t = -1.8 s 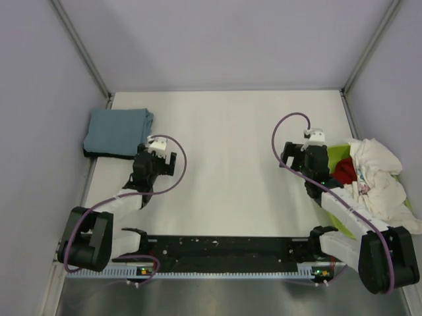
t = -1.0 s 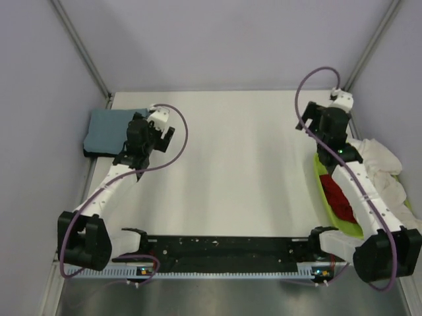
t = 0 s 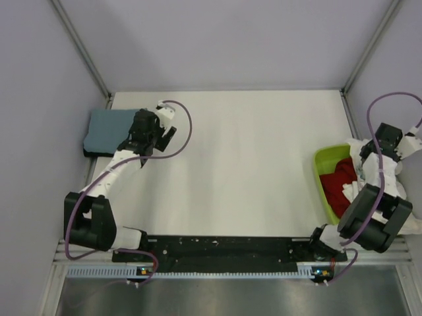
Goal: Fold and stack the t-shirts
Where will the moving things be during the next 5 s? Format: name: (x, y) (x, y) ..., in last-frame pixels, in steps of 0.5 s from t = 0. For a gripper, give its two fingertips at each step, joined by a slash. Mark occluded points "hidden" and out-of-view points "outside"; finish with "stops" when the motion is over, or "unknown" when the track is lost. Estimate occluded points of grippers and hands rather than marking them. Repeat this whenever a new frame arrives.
white floral t-shirt: (378, 188) (358, 123) (316, 81) (209, 131) (230, 152) (240, 146) (241, 146) (246, 162) (247, 169) (247, 169) (243, 165)
robot's left gripper: (142, 128)/(162, 139) (142, 119)/(162, 131) (138, 119)/(158, 130) (105, 115)/(128, 121) (129, 121)/(149, 132) (136, 124)/(155, 136) (130, 127)/(150, 138) (133, 125)/(152, 136) (212, 126)/(216, 147) (240, 130)/(244, 149) (240, 138)/(240, 138)
robot's right gripper: (381, 164)/(381, 165) (400, 99)/(401, 100) outside (238, 72)/(239, 71) (258, 69)/(276, 68) (224, 138)/(240, 124) (204, 175)/(207, 166) (235, 209)/(235, 208) (288, 173)/(297, 163) (286, 160)/(306, 159) (269, 177)/(286, 181)

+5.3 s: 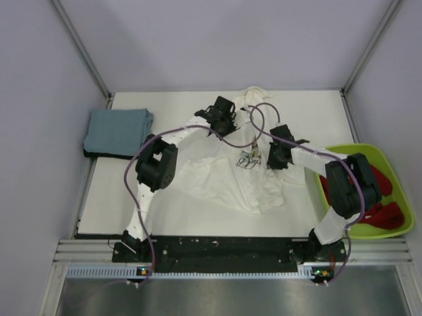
white floral t-shirt: (241, 163) (234, 137) (235, 143) (233, 143) (233, 143) (231, 138) (230, 127) (253, 133) (242, 167) (226, 167) (226, 149)
robot's left gripper: (225, 133)/(225, 133) (164, 141)/(164, 141) (149, 169)/(158, 177) (180, 171)/(180, 189) (173, 172)/(169, 189) (159, 174)/(159, 178) (144, 127)/(144, 127) (112, 93)/(112, 93) (112, 101)/(112, 101) (155, 109)/(155, 109) (161, 107)/(161, 107)
robot's right gripper: (271, 167)/(272, 167) (269, 106)/(269, 106) (258, 122)/(273, 112) (261, 178)/(272, 165) (271, 194)/(278, 179) (278, 182)/(278, 182) (307, 120)/(308, 119) (392, 87)/(394, 87) (376, 72)/(378, 72) (292, 84)/(292, 84) (288, 81)/(289, 80)

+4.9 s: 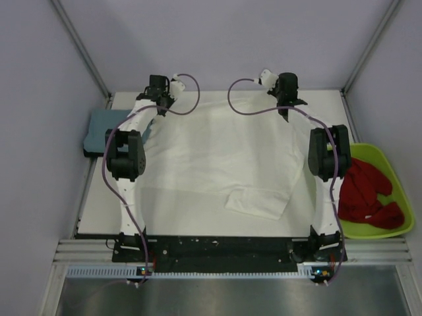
robot's left gripper: (161, 110)/(161, 110) (151, 82)/(166, 92) (153, 96)/(165, 110) (133, 166)/(137, 182) (133, 164)/(136, 176) (133, 173)/(133, 173) (140, 175)/(140, 175) (144, 161)/(144, 161) (146, 158)/(146, 158) (144, 153)/(147, 157) (147, 130)/(154, 135)
robot's right gripper: (288, 87)/(288, 86) (281, 71)/(296, 59) (265, 101)/(281, 82) (252, 205)/(249, 182) (265, 215)/(264, 208) (278, 208)/(278, 207) (295, 188)/(295, 187) (287, 164)/(287, 164) (289, 156)/(289, 155) (288, 152)/(288, 150) (285, 130)/(295, 118)

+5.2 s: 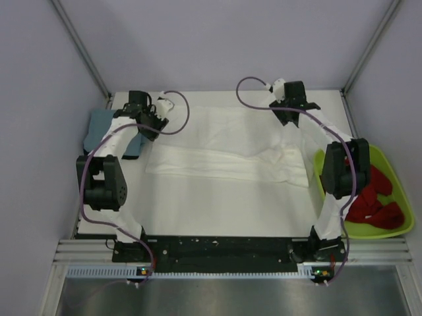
white floral t-shirt: (228, 142) (228, 142) (228, 143) (229, 144) (229, 143) (229, 143) (229, 142) (229, 142) (228, 143) (227, 148) (227, 159)
robot's left gripper: (150, 130)/(158, 137) (153, 169)/(156, 176) (151, 171)/(151, 171) (149, 173)/(149, 173) (148, 172)/(148, 172) (147, 172)/(147, 172) (146, 172)/(146, 172) (146, 172)/(146, 172) (146, 177)/(146, 177) (143, 180)/(143, 180) (134, 197)/(134, 197)
robot's right gripper: (286, 118)/(299, 108) (283, 164)/(284, 164) (275, 151)/(275, 151) (260, 125)/(261, 125) (275, 149)/(276, 149) (279, 149)/(280, 148) (297, 125)/(298, 125) (284, 169)/(300, 172) (296, 171)/(307, 185) (303, 178)/(303, 178) (307, 202)/(308, 202)

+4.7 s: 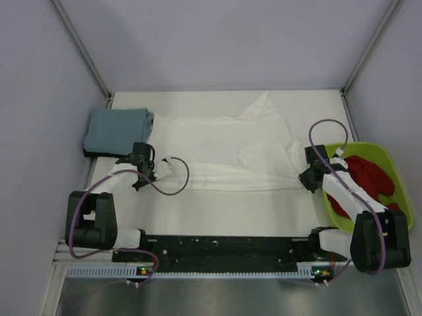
white floral t-shirt: (227, 151) (227, 164) (228, 176) (228, 177) (228, 177) (228, 177) (228, 177) (228, 179) (226, 188) (226, 193) (226, 193)
robot's left gripper: (137, 184)/(137, 184) (133, 207)/(133, 207) (133, 193)/(138, 202) (151, 124)/(156, 135) (157, 132)/(162, 141) (159, 137)/(164, 145) (158, 149)/(158, 149) (153, 152)/(153, 152) (147, 178)/(147, 178) (147, 190)/(148, 191) (188, 151)/(190, 159)
robot's right gripper: (306, 184)/(306, 184) (309, 210)/(309, 210) (302, 202)/(311, 212) (286, 122)/(306, 130) (263, 104)/(276, 109) (265, 107)/(272, 112) (266, 111)/(266, 111) (281, 110)/(281, 110) (290, 145)/(291, 145) (290, 159)/(290, 159) (284, 154)/(284, 154)

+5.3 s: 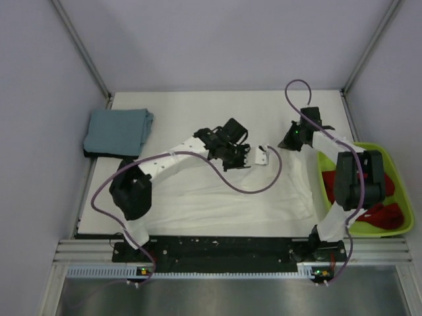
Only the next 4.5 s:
robot's left gripper: (240, 168)/(240, 168) (262, 173)/(262, 178) (260, 177)/(259, 182) (259, 177)/(259, 177) (252, 186)/(252, 186) (246, 201)/(246, 201) (244, 205)/(244, 205) (245, 203)/(242, 209) (227, 173)/(227, 177) (175, 173)/(177, 176)
robot's right gripper: (279, 146)/(279, 146) (275, 143)/(276, 143) (276, 144)/(276, 145) (278, 144)/(278, 144) (285, 173)/(286, 173) (289, 206)/(289, 207) (292, 208)/(293, 209) (292, 210)/(298, 214) (286, 157)/(298, 162) (289, 165)/(291, 166)

